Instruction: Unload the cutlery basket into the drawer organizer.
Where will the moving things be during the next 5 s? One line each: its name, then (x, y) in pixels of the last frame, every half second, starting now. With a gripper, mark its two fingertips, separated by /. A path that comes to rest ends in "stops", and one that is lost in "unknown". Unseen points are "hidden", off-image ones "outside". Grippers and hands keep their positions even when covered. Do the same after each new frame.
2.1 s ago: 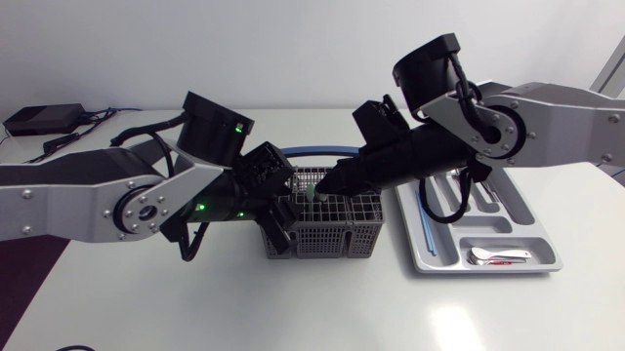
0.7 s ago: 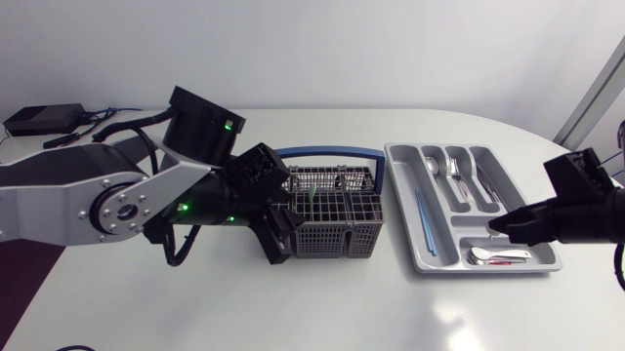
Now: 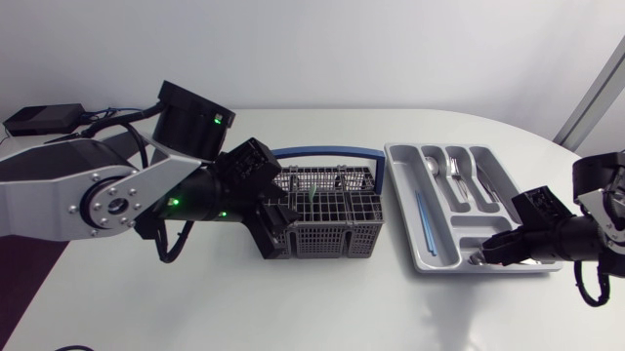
robot's left gripper: (284, 202)/(299, 226) (282, 199)/(297, 223) (268, 200)/(283, 223) (259, 200)/(274, 223) (255, 201)/(270, 223) (253, 199)/(268, 222) (253, 199)/(268, 221) (254, 201)/(268, 224) stops
robot's right gripper: (481, 249)/(494, 245) (417, 202)/(437, 192) (343, 187)/(382, 169) (311, 187)/(356, 166) (295, 209)/(337, 201) (296, 193)/(332, 196) (308, 193)/(325, 194) (308, 192)/(317, 193) (308, 191)/(309, 191) (303, 176)/(304, 176) (309, 169)/(309, 169)

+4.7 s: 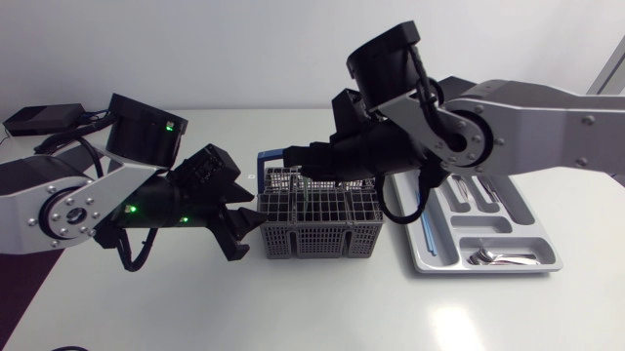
light green spoon: (306, 193) (318, 197) hidden hidden hidden (507, 258) stops
gray cutlery basket with blue handle: (320, 207) (320, 207) (320, 207) (320, 207) (320, 207) (320, 207) (320, 207) (315, 205) (306, 198) stops
robot's left gripper: (253, 205)/(267, 228) (252, 209)/(266, 231) (246, 208)/(261, 231) (246, 208)/(260, 231) (245, 209)/(260, 233) (237, 205)/(251, 227) (224, 206)/(239, 224) (240, 209)/(253, 225) (232, 201)/(245, 216) (233, 196)/(247, 210) (233, 195)/(247, 209)
robot's right gripper: (302, 173)/(302, 173) (312, 173)/(313, 173) (435, 159)/(436, 159) (521, 234)/(522, 234) (502, 244)/(508, 243) (481, 228)/(527, 218) (414, 201)/(457, 195) (379, 212)/(419, 206) (364, 203)/(403, 197) stops

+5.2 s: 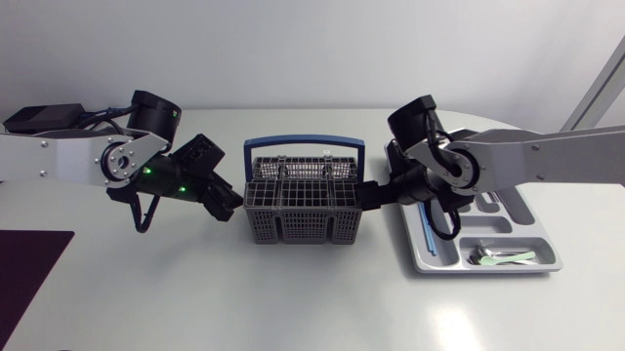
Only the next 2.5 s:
robot's left gripper: (232, 194)/(245, 209) (198, 179)/(217, 198) (138, 161)/(175, 185) (103, 168)/(152, 187) (78, 189)/(133, 196) (80, 212)/(135, 217)
robot's right gripper: (367, 201)/(407, 194) (403, 172)/(451, 165) (447, 183)/(499, 175) (471, 193)/(526, 186) (487, 206)/(544, 201) (492, 215)/(548, 214)

